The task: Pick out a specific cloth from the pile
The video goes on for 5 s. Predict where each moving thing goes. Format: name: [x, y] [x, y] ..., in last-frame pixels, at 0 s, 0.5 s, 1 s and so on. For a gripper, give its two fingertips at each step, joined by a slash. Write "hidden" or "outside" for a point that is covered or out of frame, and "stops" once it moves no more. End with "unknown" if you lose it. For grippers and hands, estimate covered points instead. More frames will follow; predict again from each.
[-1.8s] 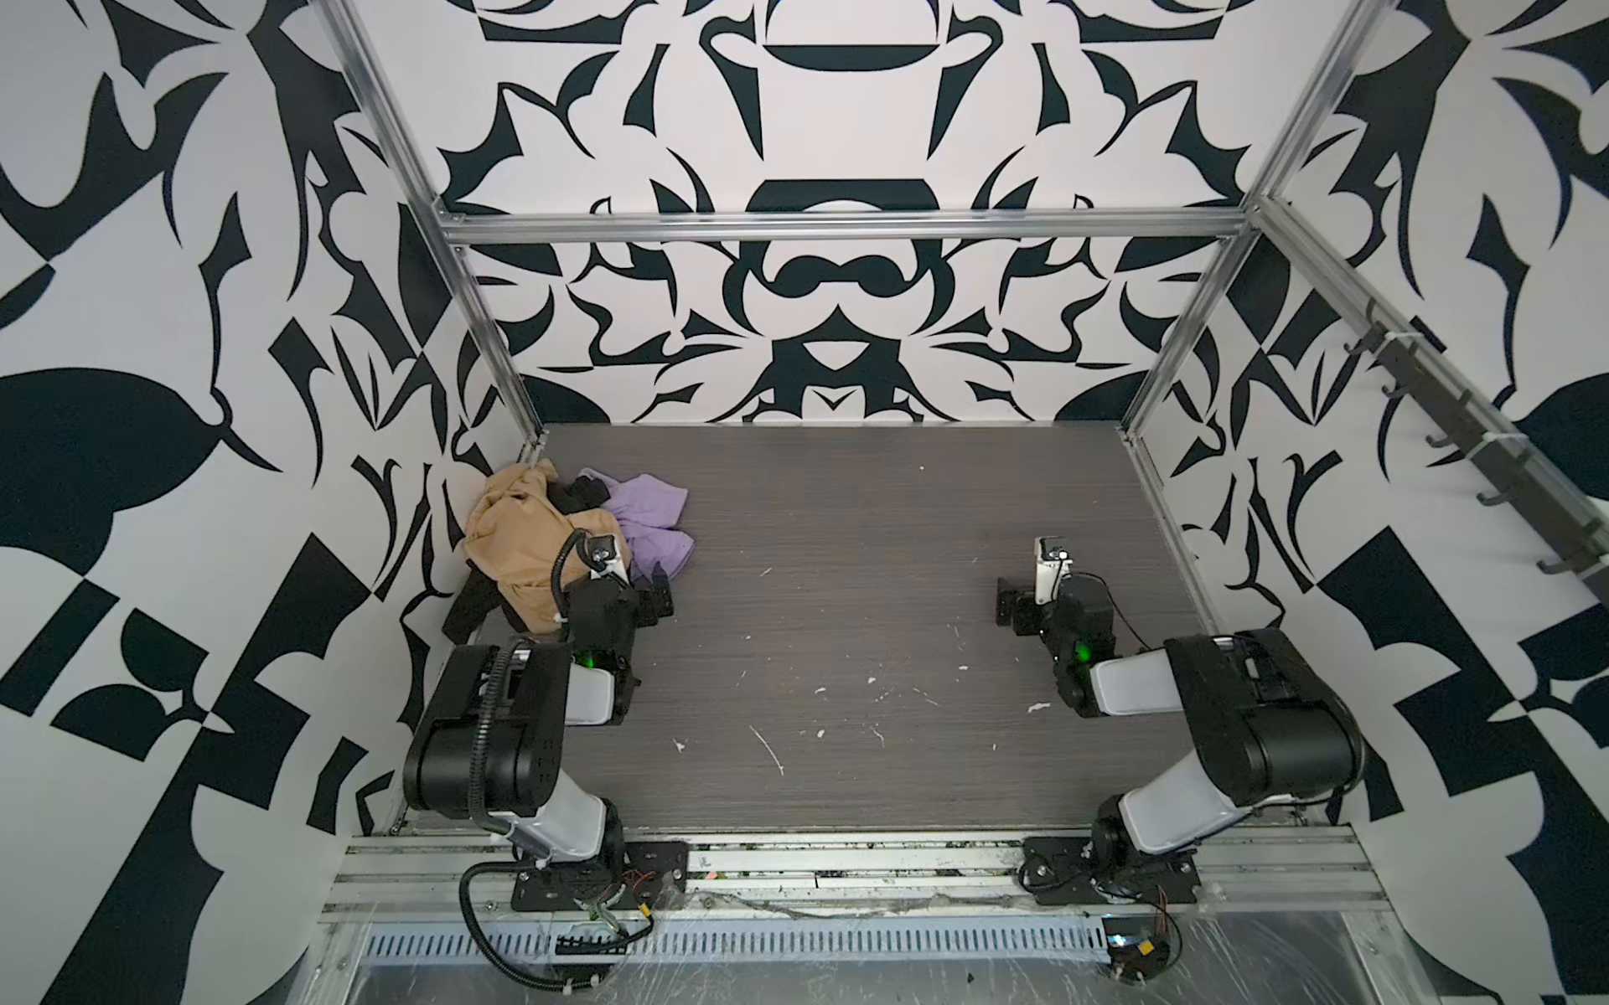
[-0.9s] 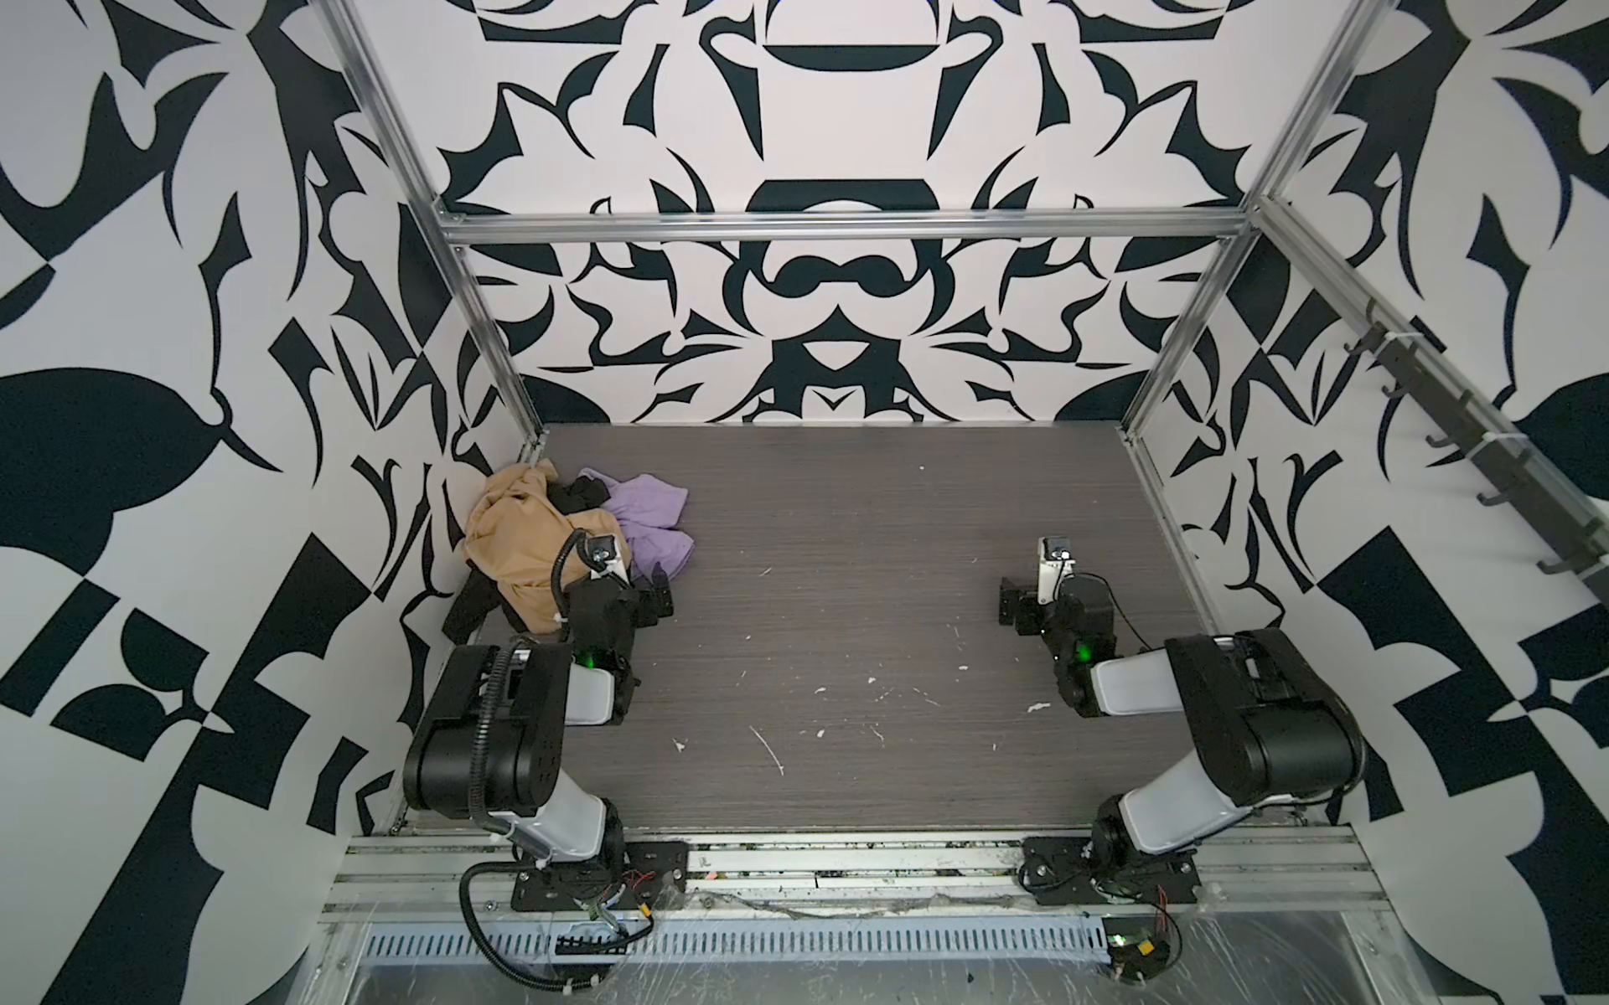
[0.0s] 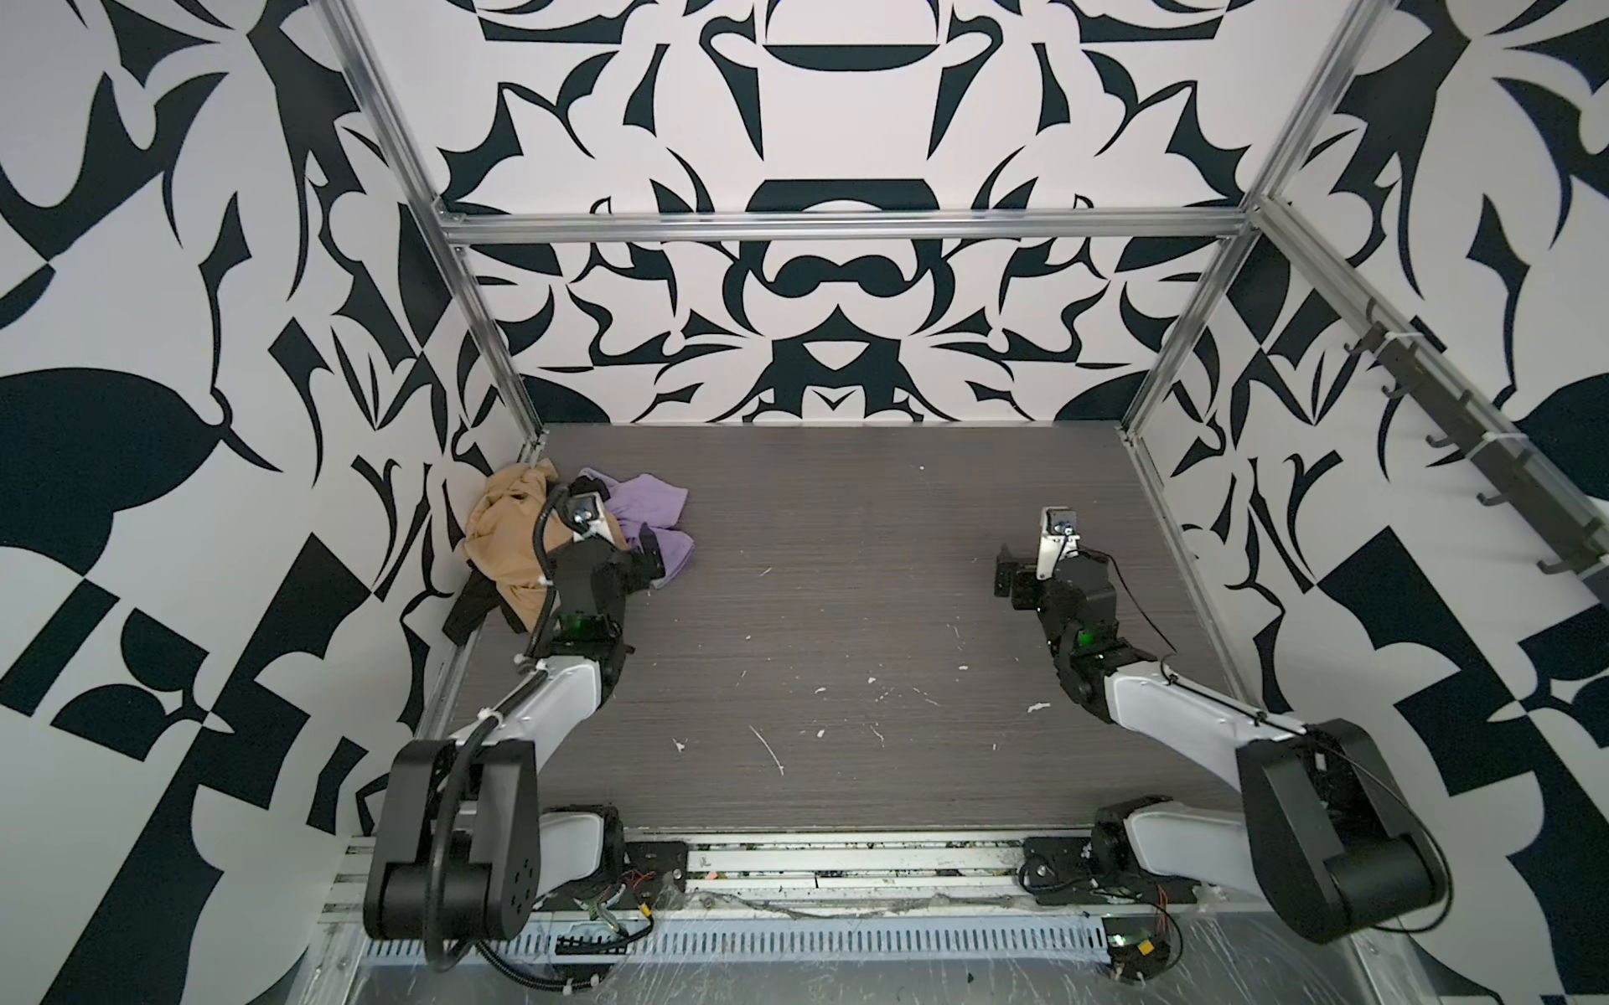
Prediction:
purple cloth: [641, 523] [641, 526] [641, 528] [641, 528] [641, 528] [641, 528] [641, 528] [645, 522] [658, 510] [669, 492] [687, 470]
tan cloth: [535, 540] [535, 540] [535, 540] [535, 540] [535, 540] [535, 540] [535, 540] [537, 540] [550, 537] [557, 533] [569, 533]
black cloth: [528, 558] [528, 558] [528, 558] [528, 558] [528, 558] [528, 558] [528, 558] [531, 558] [556, 553] [575, 545] [599, 530]
robot's left gripper: [578, 540]/[644, 527] [596, 512]/[660, 491] [628, 520]/[686, 510] [638, 519]/[693, 514] [634, 518]/[687, 521] [640, 533]/[680, 537] [654, 529]/[663, 530] [656, 517]/[657, 517] [651, 460]/[652, 460] [656, 421]/[658, 420] [687, 370]/[689, 370]
robot's right gripper: [1004, 549]/[1072, 548] [950, 536]/[1011, 544] [893, 556]/[947, 565] [887, 563]/[940, 572] [879, 571]/[933, 580] [874, 572]/[927, 580] [872, 571]/[926, 579] [871, 564]/[925, 572] [838, 554]/[893, 554] [808, 559]/[861, 546] [797, 551]/[846, 520]

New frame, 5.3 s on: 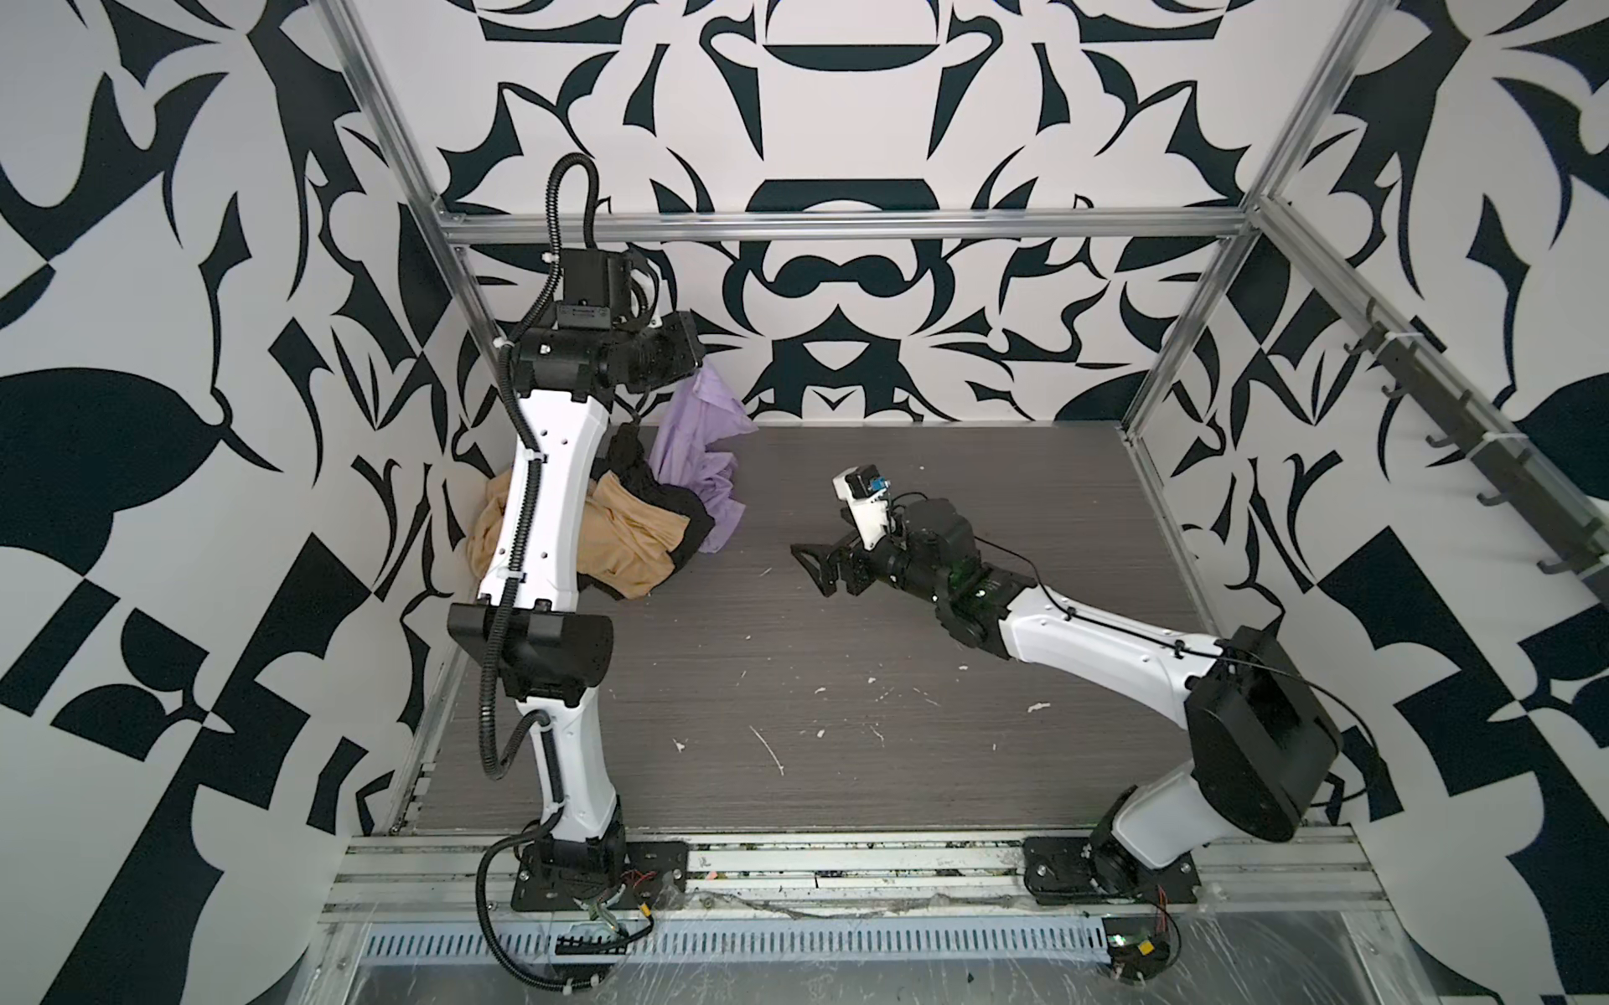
purple cloth: [699, 457] [711, 455] [739, 472] [757, 487] [777, 511] stops
robot's left gripper: [703, 349]/[704, 349] [706, 333]/[706, 332] [729, 341]/[729, 341] [761, 332]/[761, 332] [777, 333]/[778, 333] [778, 335]/[778, 335] [778, 333]/[778, 333] [777, 333]/[778, 333] [774, 338]/[774, 338] [769, 335]/[769, 335] [765, 324]/[766, 324]
robot's right gripper: [792, 548]/[839, 514] [788, 537]/[834, 499] [794, 554]/[833, 497] [786, 554]/[821, 488] [785, 546]/[817, 495] [786, 536]/[821, 490] [785, 520]/[813, 487] [792, 512]/[806, 496] [798, 503]/[800, 501] [801, 485]/[802, 483] [804, 471]/[805, 469]

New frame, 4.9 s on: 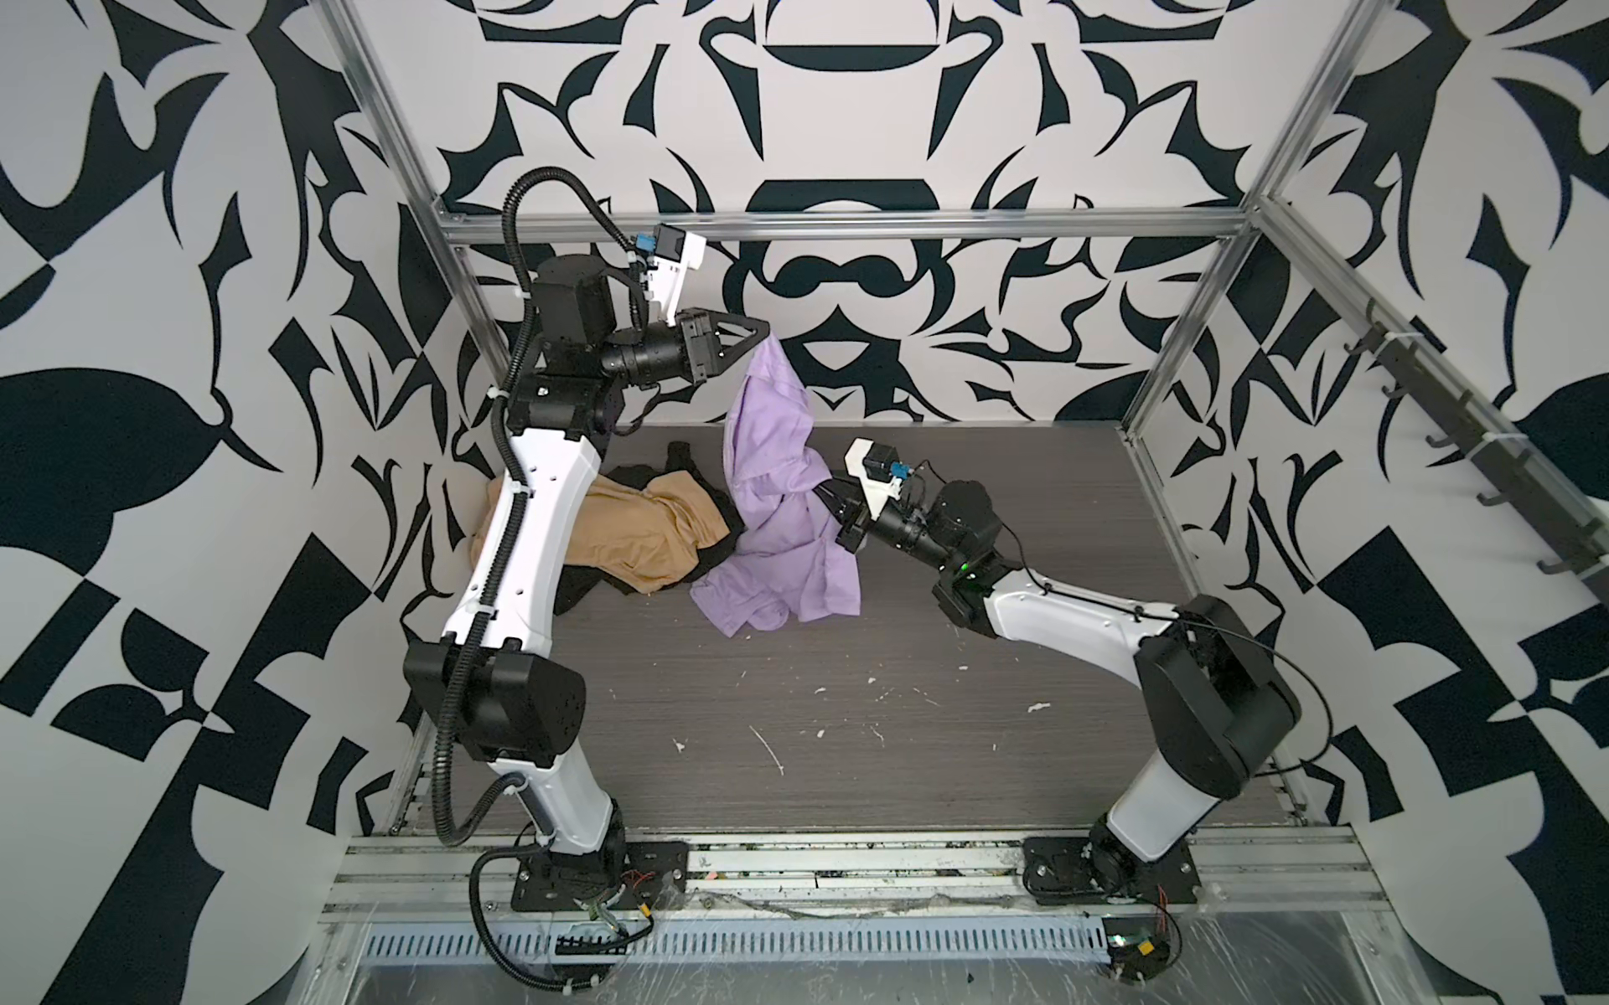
purple cloth: [782, 510] [802, 513] [816, 520] [829, 509] [861, 504] [870, 512] [887, 526] [882, 532] stops
robot's left gripper: [766, 328]/[767, 328] [762, 317]/[763, 317] [762, 316]/[762, 316] [767, 321]/[768, 321] [778, 325]/[779, 326] [788, 353]/[789, 353] [799, 449]/[800, 449] [806, 501]/[806, 501] [792, 521]/[801, 522] [760, 523]/[784, 529] [801, 485]/[827, 499]
robot's right gripper: [800, 474]/[802, 472] [816, 451]/[817, 449] [826, 442]/[828, 440] [846, 428]/[848, 425] [875, 398]/[877, 396] [885, 399]/[887, 396] [905, 397]/[908, 394] [898, 407]/[900, 404] [894, 407]/[896, 405] [883, 412]/[885, 409] [883, 417]/[885, 414]

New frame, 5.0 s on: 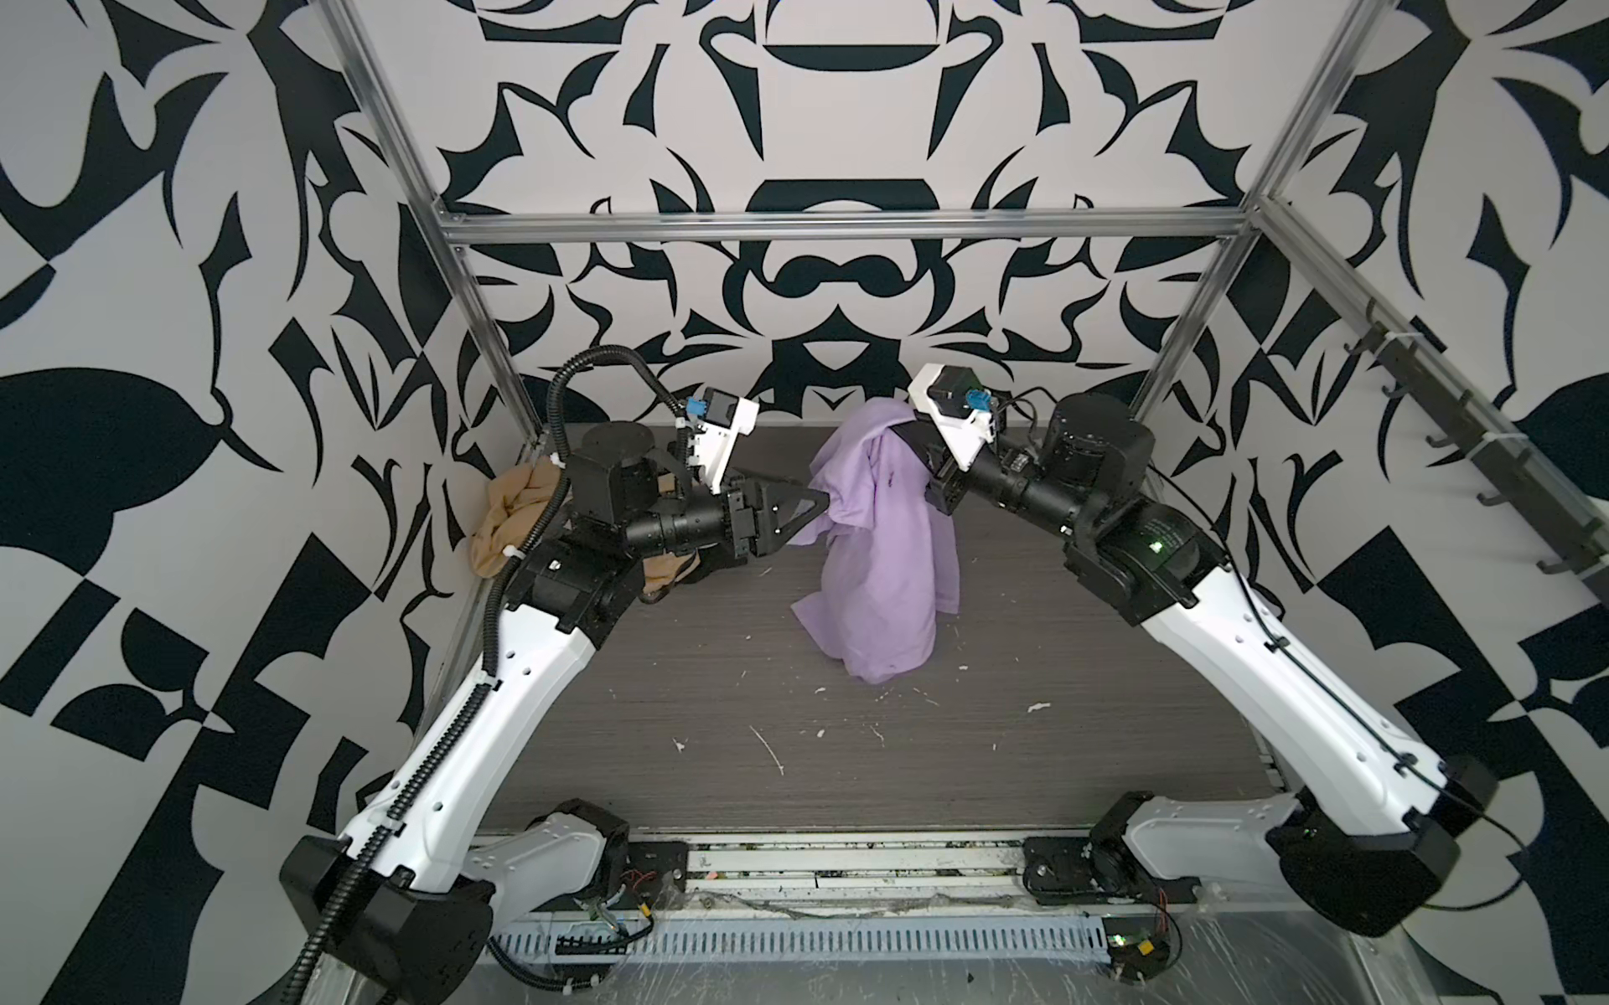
purple cloth: [880, 540] [879, 561] [878, 606] [879, 630] [882, 653] [885, 663] [885, 673] [883, 679] stops
robot's left gripper: [801, 485]/[827, 499] [805, 489]/[834, 508] [791, 496]/[823, 521] [792, 523]/[823, 543] [774, 545]/[818, 561] [768, 548]/[815, 562] [770, 550]/[815, 563] [774, 555]/[818, 566] stops
robot's right gripper: [883, 417]/[885, 414] [880, 438]/[881, 436] [881, 502]/[882, 499] [888, 536]/[890, 533] [903, 564]/[905, 561] [912, 593]/[914, 590] [911, 615]/[913, 612] [907, 635]/[909, 633] [888, 648]/[889, 646] [876, 654]/[877, 651] [850, 675]/[855, 664]

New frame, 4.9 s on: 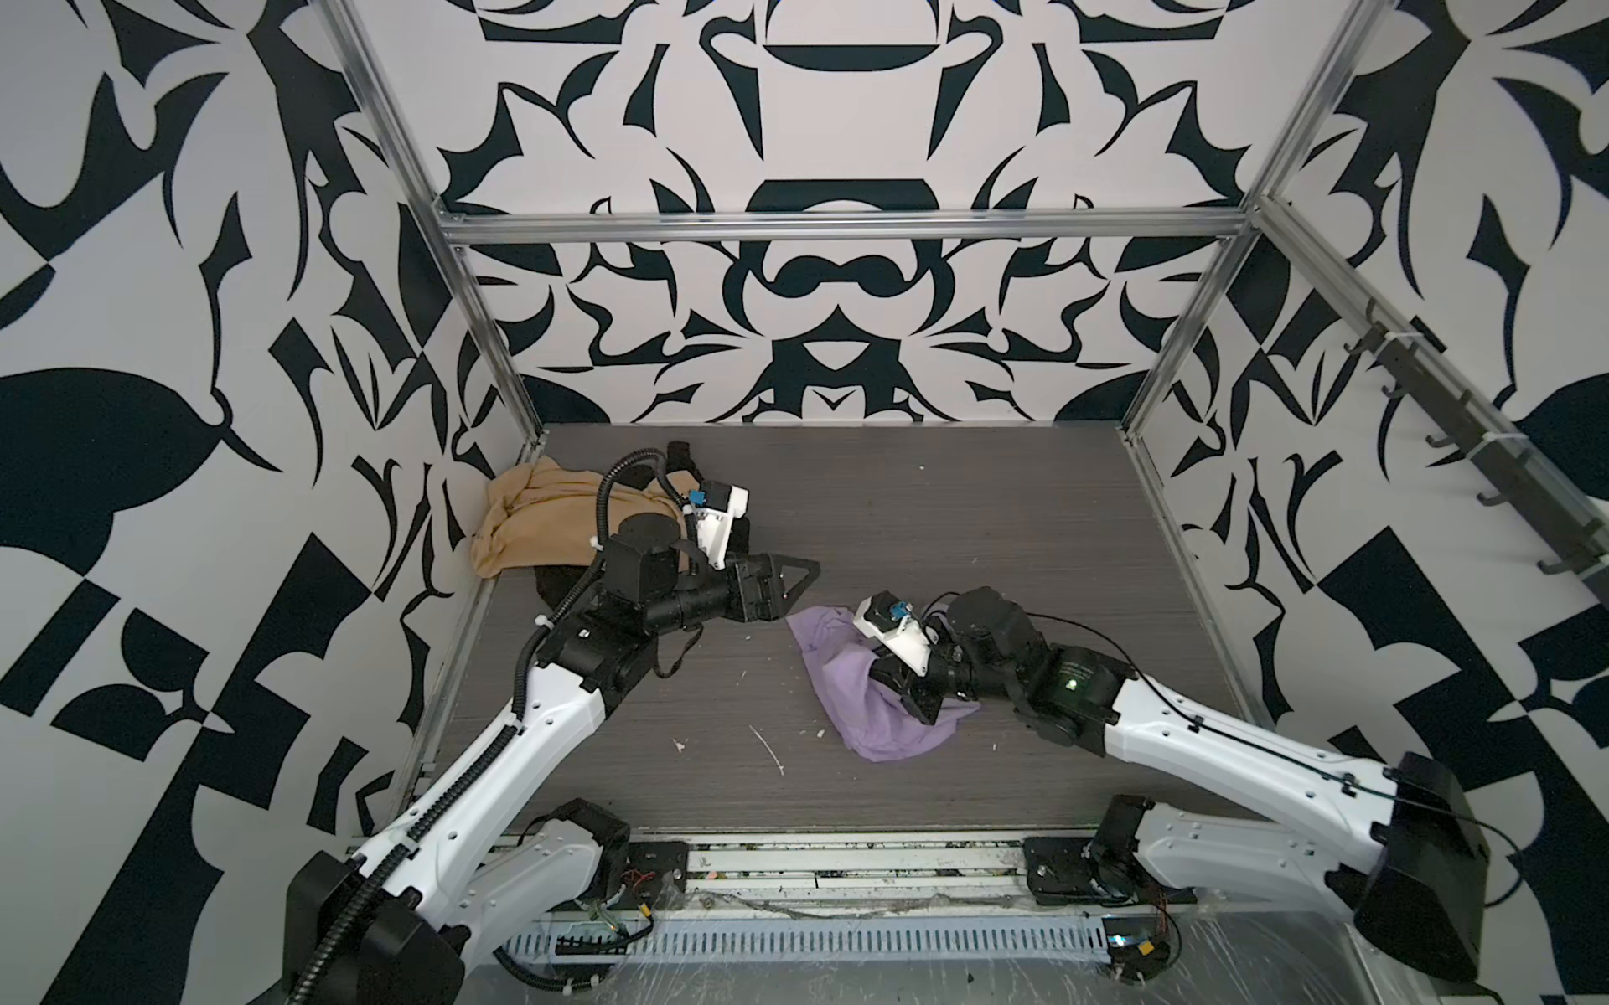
robot's left gripper: [774, 563]/[818, 568] [766, 573]/[811, 577] [765, 576]/[811, 579] [780, 591]/[825, 598] [807, 635]/[856, 637] [804, 663]/[854, 658] [798, 689]/[848, 677] [810, 698]/[860, 683] [745, 616]/[807, 618] [642, 560]/[710, 557] [607, 584]/[668, 583]
robot's right gripper: [858, 670]/[862, 661] [828, 700]/[837, 682] [808, 728]/[828, 690] [842, 677]/[874, 630] [909, 626]/[953, 601] [921, 626]/[967, 612] [912, 632]/[956, 625] [901, 682]/[940, 680] [941, 618]/[1002, 608] [1006, 586]/[1073, 576] [1021, 579]/[1084, 582]

